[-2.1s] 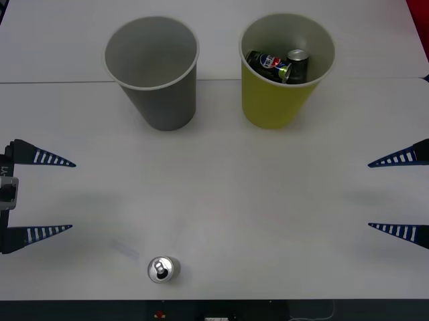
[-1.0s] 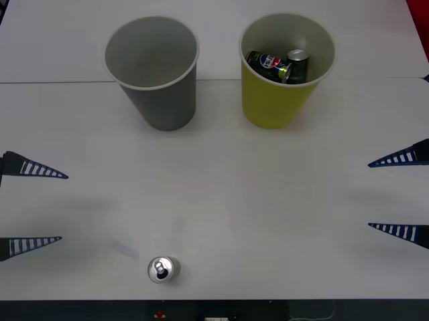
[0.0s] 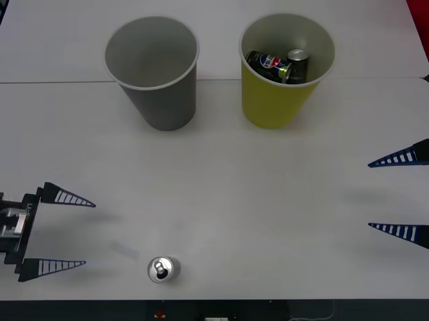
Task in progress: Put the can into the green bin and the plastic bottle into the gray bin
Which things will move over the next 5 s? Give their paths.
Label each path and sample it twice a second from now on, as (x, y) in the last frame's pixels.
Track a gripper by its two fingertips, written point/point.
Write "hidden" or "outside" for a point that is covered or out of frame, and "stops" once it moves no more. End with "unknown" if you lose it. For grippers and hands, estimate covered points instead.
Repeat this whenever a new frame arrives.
black soda can: (164, 269) (164, 269) (164, 269) (164, 269) (164, 269) (164, 264) (166, 257) (169, 250) (178, 232) (204, 206) (225, 171)
robot's left gripper: (86, 259)/(95, 207) (103, 275)/(114, 223) (128, 289)/(138, 237) (157, 291)/(163, 239) (175, 287)/(178, 237) (178, 274)/(180, 246) (181, 261)/(181, 258) (183, 253)/(183, 250) (192, 236)/(192, 233) (221, 210)/(220, 207) (240, 177)/(239, 174)

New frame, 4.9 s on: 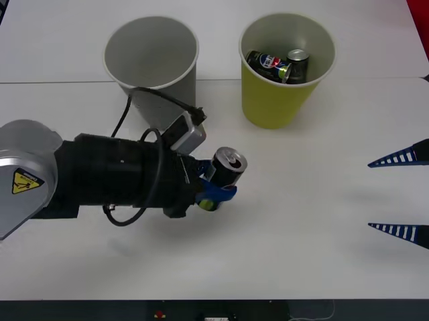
black soda can: (222, 179) (249, 123) (279, 46) (295, 32) (296, 38) (294, 75) (297, 77) stops
robot's left gripper: (237, 183)/(236, 181) (263, 129)/(261, 126) (292, 52)/(290, 49) (309, 26)/(307, 25) (315, 31)/(310, 27) (334, 45)/(301, 14) (294, 74)/(267, 29) (230, 135)/(215, 85) (162, 177)/(161, 123) (117, 197)/(122, 142) (97, 210)/(102, 155)

